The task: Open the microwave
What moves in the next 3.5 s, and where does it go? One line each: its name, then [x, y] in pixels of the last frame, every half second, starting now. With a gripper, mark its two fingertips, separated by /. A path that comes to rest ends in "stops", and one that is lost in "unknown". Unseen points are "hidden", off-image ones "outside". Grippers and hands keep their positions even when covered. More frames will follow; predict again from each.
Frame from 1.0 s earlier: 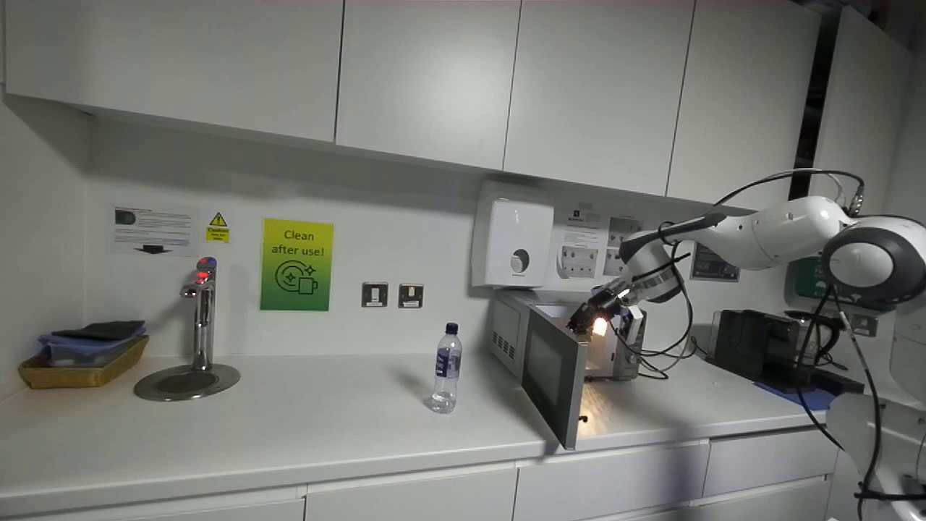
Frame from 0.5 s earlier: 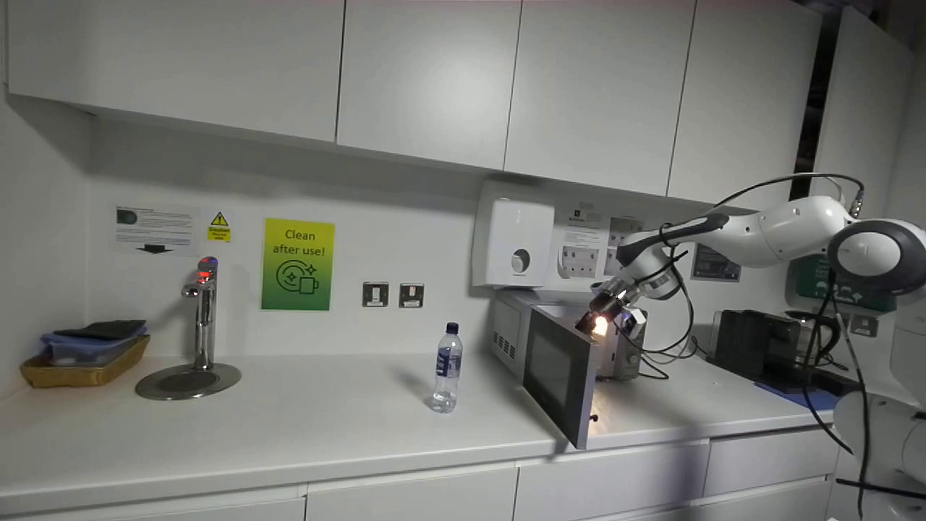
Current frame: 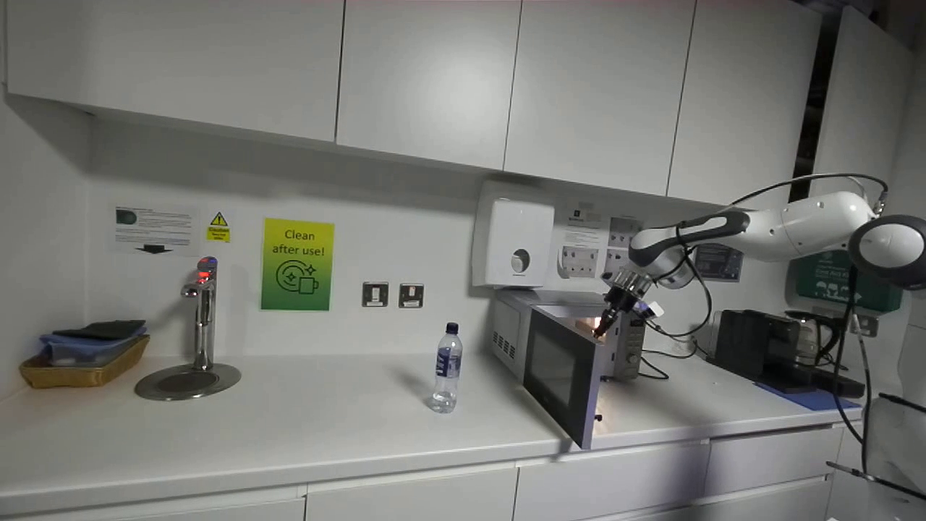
gripper: [590, 346]/[590, 346] [612, 339]/[612, 339] [634, 322]/[634, 322] [653, 316]/[653, 316] [663, 302]/[661, 302] [673, 292]/[662, 292] stops

